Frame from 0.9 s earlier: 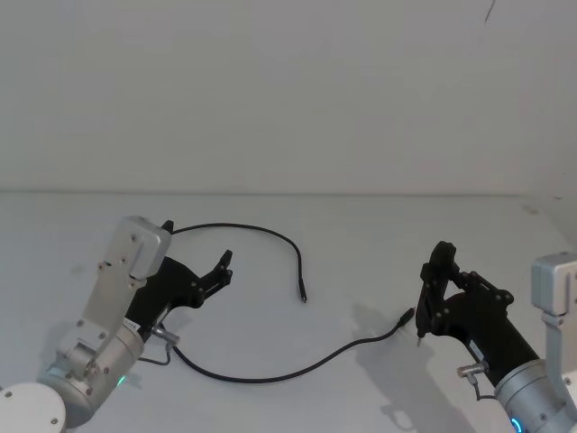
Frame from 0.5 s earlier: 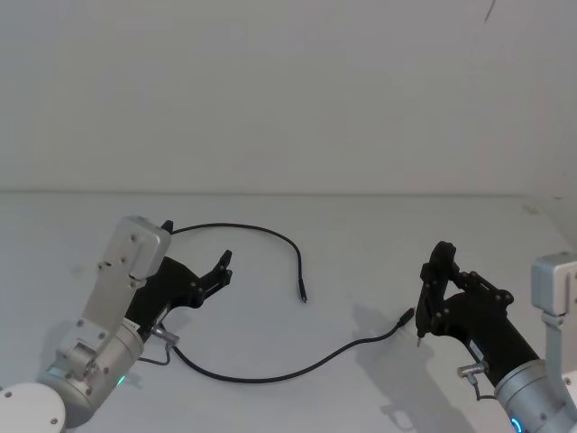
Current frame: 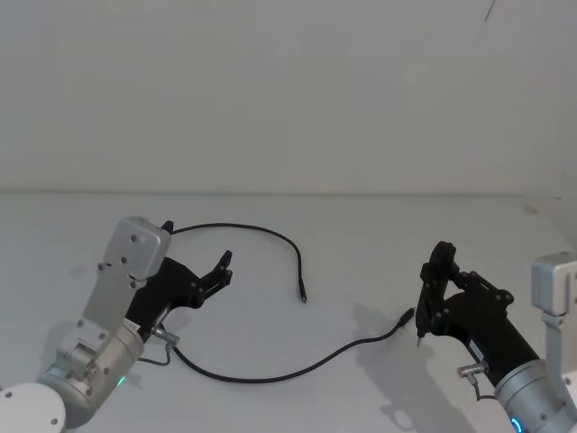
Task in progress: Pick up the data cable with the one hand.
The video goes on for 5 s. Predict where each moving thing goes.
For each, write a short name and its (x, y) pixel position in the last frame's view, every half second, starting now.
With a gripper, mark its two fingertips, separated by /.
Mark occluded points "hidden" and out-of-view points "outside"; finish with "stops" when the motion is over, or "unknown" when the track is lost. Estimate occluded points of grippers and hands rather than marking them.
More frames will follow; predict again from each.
black electric screwdriver: (431, 291) (431, 291) (431, 291) (431, 291) (431, 291) (431, 291) (431, 291) (431, 291) (431, 291) (431, 290) (434, 276)
robot's left gripper: (173, 220)/(230, 251) (179, 221)/(235, 254) (204, 223)/(253, 264) (241, 232)/(283, 279) (271, 256)/(310, 303) (287, 279)/(327, 323) (306, 296)/(347, 338) (320, 310)/(359, 352) (328, 320)/(358, 352) (337, 332)/(348, 344) (344, 332)/(347, 335)
robot's right gripper: (428, 264)/(445, 259) (428, 264)/(445, 259) (428, 264)/(445, 259) (428, 264)/(445, 259) (428, 264)/(445, 259) (428, 263)/(445, 259) (428, 263)/(445, 259) (428, 263)/(445, 259) (428, 264)/(445, 259) (428, 264)/(445, 259) (429, 250)/(447, 245)

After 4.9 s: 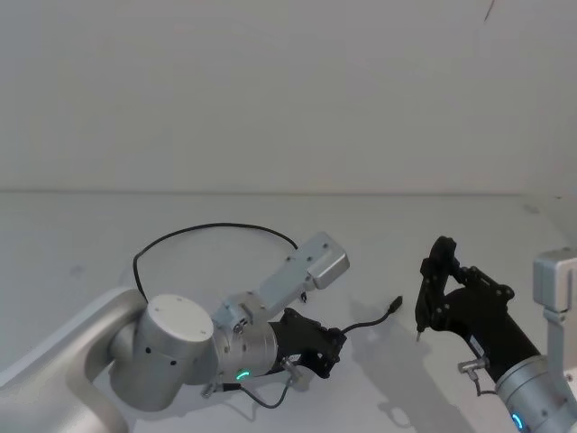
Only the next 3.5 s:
black data cable: (247, 300) (252, 297) (256, 293) stops
black electric screwdriver: (431, 286) (448, 239) (464, 191) (466, 200) (456, 219) (447, 232) (446, 235) (444, 236)
robot's right gripper: (428, 257)/(446, 253) (441, 200)/(460, 195) (467, 161)/(487, 157) (469, 169)/(488, 167) (453, 188)/(471, 185) (442, 202)/(461, 198) (441, 204)/(459, 200) (439, 206)/(457, 201)

